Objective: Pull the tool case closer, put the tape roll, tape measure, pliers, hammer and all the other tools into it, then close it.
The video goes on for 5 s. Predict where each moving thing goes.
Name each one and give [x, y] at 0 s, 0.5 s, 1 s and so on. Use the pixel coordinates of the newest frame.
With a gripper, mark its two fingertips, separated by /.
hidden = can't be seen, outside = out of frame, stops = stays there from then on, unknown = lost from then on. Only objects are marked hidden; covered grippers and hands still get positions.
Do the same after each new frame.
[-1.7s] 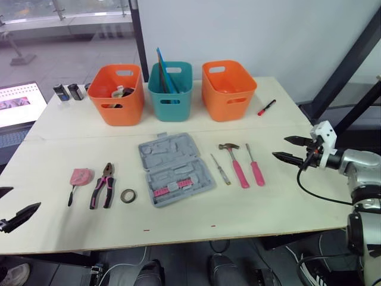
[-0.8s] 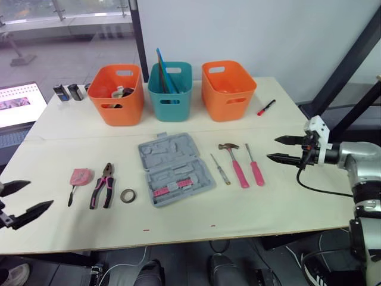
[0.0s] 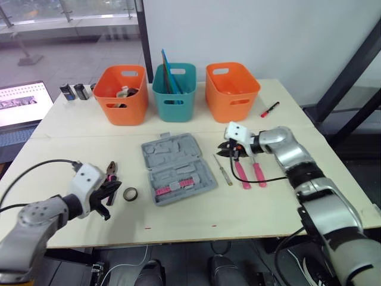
gray tool case: [177, 170] [177, 170] [177, 170] [177, 170] [177, 173] [177, 175] [179, 183] [181, 188] [181, 187] [181, 189] [181, 194]
left gripper: [118, 182]/[122, 182] [126, 179]/[130, 179] [135, 176]/[138, 176] [142, 173]/[144, 175] [142, 176]/[144, 177] [142, 178]/[144, 180] [146, 183]/[148, 184] [148, 185]/[150, 187] [146, 184]/[148, 185] [148, 184]/[150, 185] [152, 187]/[154, 189]
right gripper: [217, 147]/[216, 154] [210, 152]/[209, 157] [203, 157]/[202, 161] [198, 162]/[197, 164] [198, 164]/[197, 166] [198, 166]/[198, 168] [200, 172]/[199, 173] [204, 176]/[203, 178] [207, 177]/[206, 178] [208, 180]/[207, 182] [207, 187]/[206, 189]

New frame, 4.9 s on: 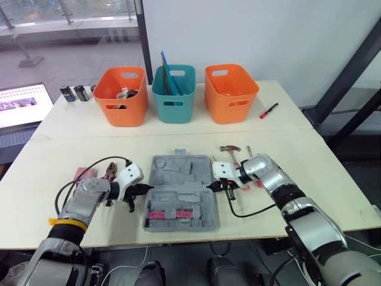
gray tool case: [181, 192] [182, 200] [183, 208] [184, 213] stops
left gripper: [152, 186]/[154, 187] [152, 194]/[154, 195] [151, 201]/[154, 203] [142, 209]/[145, 210] [120, 214]/[123, 216] [104, 216]/[111, 219] [91, 213]/[107, 219] [78, 211]/[103, 220] [108, 189]/[130, 197] [124, 191]/[139, 194] [128, 191]/[140, 193]
right gripper: [207, 186]/[206, 187] [209, 193]/[207, 194] [210, 200]/[209, 202] [216, 201]/[216, 203] [230, 192]/[231, 196] [230, 179]/[231, 188] [221, 162]/[221, 179] [212, 145]/[210, 170] [201, 159]/[205, 189] [198, 162]/[202, 193] [195, 161]/[199, 192]

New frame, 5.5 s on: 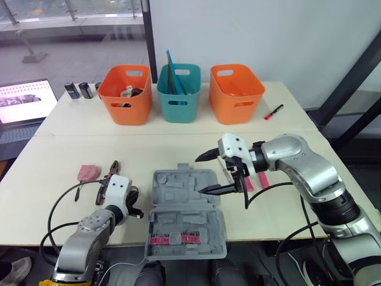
black tape roll: [132, 192] [139, 170] [161, 176] [162, 177] [163, 177] [163, 178] [163, 178] [161, 178] [158, 179] stops
left gripper: [132, 190]/[138, 192] [139, 170]/[145, 171] [163, 175]/[168, 177] [164, 172]/[171, 177] [166, 170]/[174, 177] [165, 168]/[172, 175] [165, 166]/[170, 172] [165, 168]/[169, 175] [152, 158]/[160, 170] [53, 198]/[77, 206] [43, 211]/[70, 214]
right gripper: [195, 161]/[198, 191] [190, 162]/[193, 192] [194, 160]/[194, 191] [199, 159]/[199, 188] [204, 157]/[203, 186] [201, 157]/[199, 186] [197, 158]/[193, 186] [198, 157]/[194, 184] [211, 150]/[205, 174] [287, 166]/[274, 182] [267, 168]/[258, 186]

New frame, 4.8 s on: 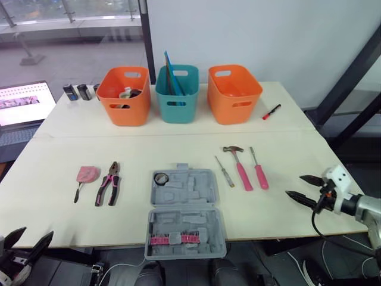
pink tape measure: [86, 175] [86, 175] [86, 175] [86, 177] [86, 180] [82, 202] [79, 223] stops
left gripper: [27, 227]/[54, 231] [67, 188]/[95, 189] [68, 184]/[94, 182] [76, 187]/[91, 186] [85, 190]/[88, 189] [79, 214]/[82, 214] [73, 239]/[77, 238] [68, 213]/[84, 227] [69, 211]/[75, 237] [73, 207]/[76, 233] [76, 211]/[79, 236]
right gripper: [299, 177]/[285, 191] [220, 155]/[218, 179] [193, 157]/[192, 184] [194, 163]/[193, 190] [195, 169]/[193, 196] [189, 172]/[189, 199] [183, 175]/[185, 202] [180, 173]/[183, 201] [181, 168]/[183, 196] [183, 165]/[183, 193] [185, 166]/[184, 194]

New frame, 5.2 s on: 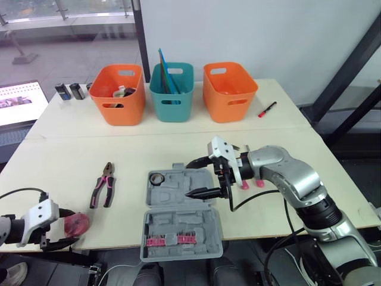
pink tape measure: [77, 224] [80, 220] [100, 172] [132, 177] [158, 180] [173, 178] [222, 190] [232, 205] [234, 209] stops
left gripper: [76, 213]/[80, 238] [75, 212]/[81, 232] [93, 163]/[98, 186] [127, 166]/[130, 190] [155, 168]/[156, 193] [155, 170]/[158, 199] [142, 190]/[144, 223] [144, 200]/[150, 234] [138, 193]/[145, 225] [136, 210]/[143, 242] [139, 212]/[145, 245]
right gripper: [185, 167]/[185, 195] [185, 167]/[184, 195] [189, 167]/[180, 186] [172, 172]/[172, 185] [159, 176]/[166, 182] [174, 177]/[179, 181] [227, 190]/[231, 193] [247, 203]/[253, 205] [252, 177]/[249, 201] [227, 194]/[231, 222] [229, 198]/[230, 219]

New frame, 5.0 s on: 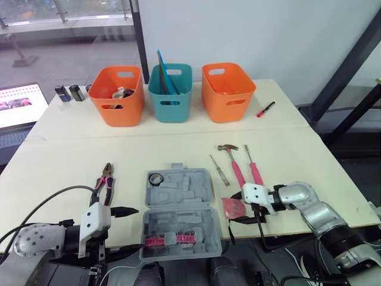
pink tape measure: [234, 209] [219, 161] [205, 173] [199, 180] [197, 178] [196, 176] [196, 176] [196, 177] [196, 178] [198, 178] [200, 178]
left gripper: [139, 212]/[145, 245] [126, 203]/[135, 233] [119, 206]/[131, 235] [118, 207]/[132, 237] [118, 207]/[131, 237] [119, 205]/[132, 235] [120, 202]/[133, 231] [119, 200]/[132, 228] [111, 194]/[127, 216] [101, 183]/[120, 196] [91, 171]/[112, 175]
right gripper: [229, 198]/[230, 219] [215, 152]/[215, 172] [202, 164]/[204, 182] [196, 171]/[197, 187] [194, 168]/[194, 184] [192, 164]/[192, 178] [193, 166]/[192, 175] [196, 170]/[195, 180] [197, 170]/[196, 181] [201, 162]/[200, 177] [206, 153]/[203, 173]

